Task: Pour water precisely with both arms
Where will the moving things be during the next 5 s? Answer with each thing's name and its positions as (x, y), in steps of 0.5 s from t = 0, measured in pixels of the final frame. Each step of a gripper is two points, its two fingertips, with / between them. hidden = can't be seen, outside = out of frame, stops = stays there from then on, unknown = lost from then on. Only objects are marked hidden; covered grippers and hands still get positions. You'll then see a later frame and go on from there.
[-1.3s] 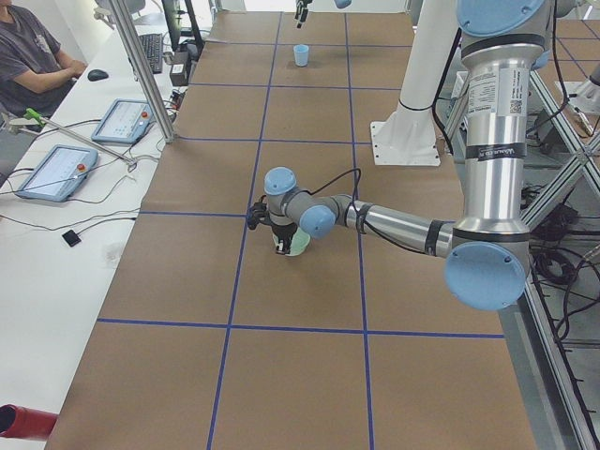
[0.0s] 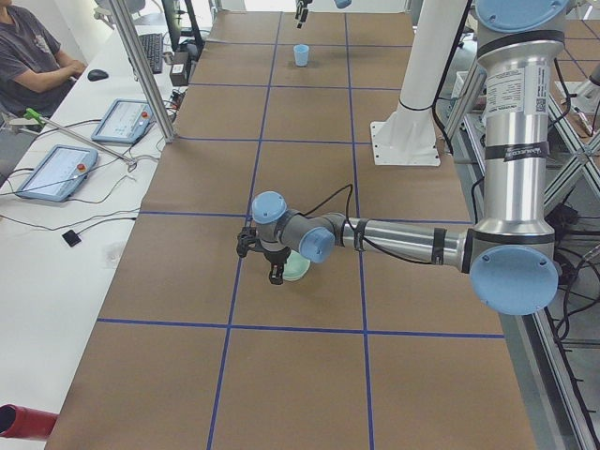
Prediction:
robot's left gripper: (280, 281)/(284, 265) (267, 293)/(274, 265) (266, 304)/(270, 273) (261, 316)/(267, 284) (266, 325)/(272, 293) (276, 329)/(280, 296) (277, 333)/(280, 300) (275, 327)/(277, 294) (276, 328)/(277, 295) (274, 330)/(279, 297) (281, 327)/(285, 294)
robot's right gripper: (300, 27)/(298, 18) (301, 25)/(300, 16) (296, 15)/(294, 7) (296, 13)/(295, 4) (300, 12)/(299, 4) (307, 14)/(307, 6) (308, 13)/(308, 5) (307, 14)/(307, 5) stops

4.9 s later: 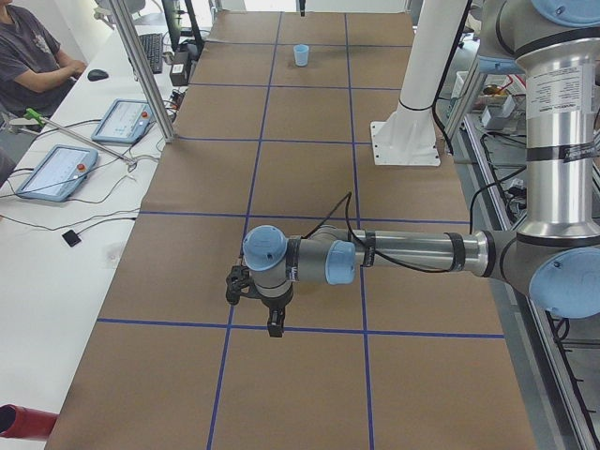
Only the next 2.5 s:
robot's left gripper: (279, 330)/(284, 297) (283, 319)/(288, 286) (287, 322)/(291, 289) stops

